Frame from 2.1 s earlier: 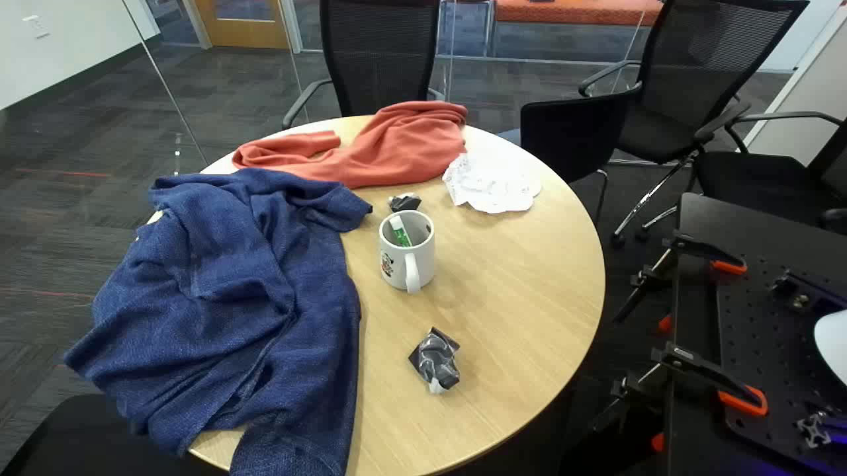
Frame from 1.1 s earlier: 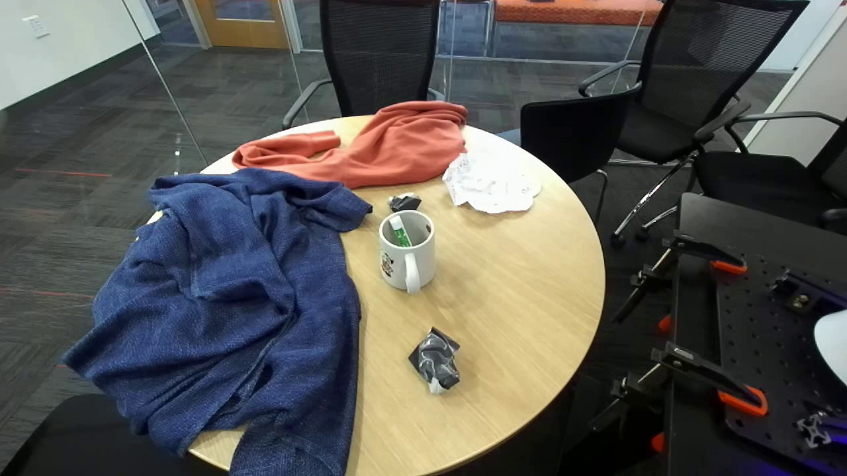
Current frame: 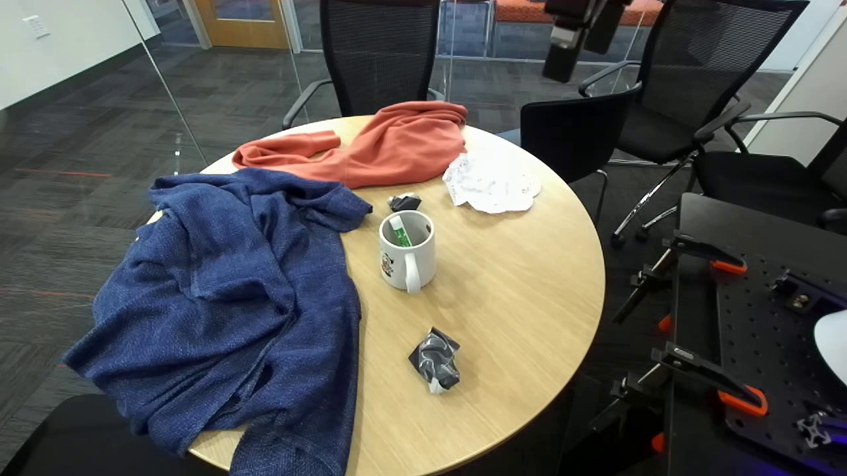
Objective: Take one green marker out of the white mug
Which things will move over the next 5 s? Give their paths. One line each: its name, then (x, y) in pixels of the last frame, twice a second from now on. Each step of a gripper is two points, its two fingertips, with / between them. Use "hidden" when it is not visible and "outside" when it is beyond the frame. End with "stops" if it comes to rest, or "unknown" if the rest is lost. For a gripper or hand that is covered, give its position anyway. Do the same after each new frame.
gripper: (587, 52)/(552, 78) (527, 111)/(477, 136) (488, 143)/(434, 169) (460, 157)/(407, 183) (460, 159)/(408, 185) (458, 180)/(408, 209) (444, 190)/(397, 216) (431, 202)/(400, 221) (420, 210)/(396, 225) (415, 219)/(393, 232) (412, 222)/(391, 234)

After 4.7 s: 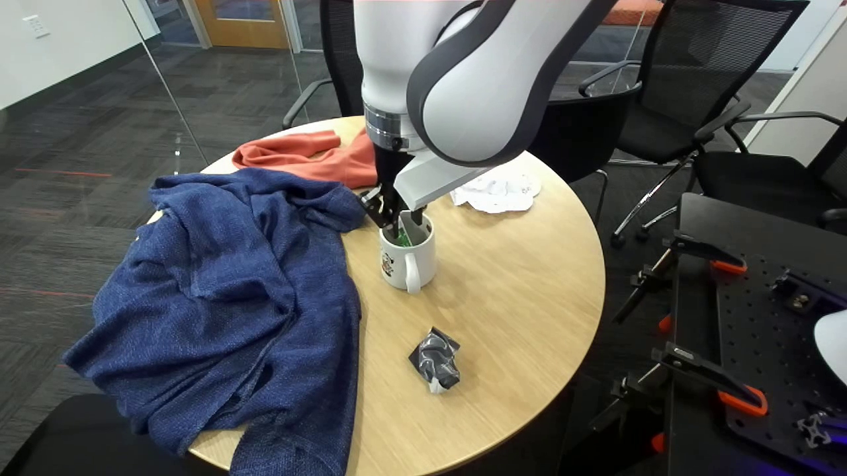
green marker: (405, 246) (405, 246) (407, 247) (404, 246) (410, 228) (434, 202) (459, 176) (489, 191) (490, 233) (496, 261) (494, 271)
gripper: (415, 221)/(393, 233) (411, 222)/(390, 234) (404, 227)/(396, 232) (400, 226)/(391, 231) (402, 197)/(392, 203) (414, 162)/(403, 167) (456, 140)/(444, 146) (488, 156)/(477, 160) (492, 200)/(481, 203) (499, 230)/(488, 232) (501, 237)/(486, 240)

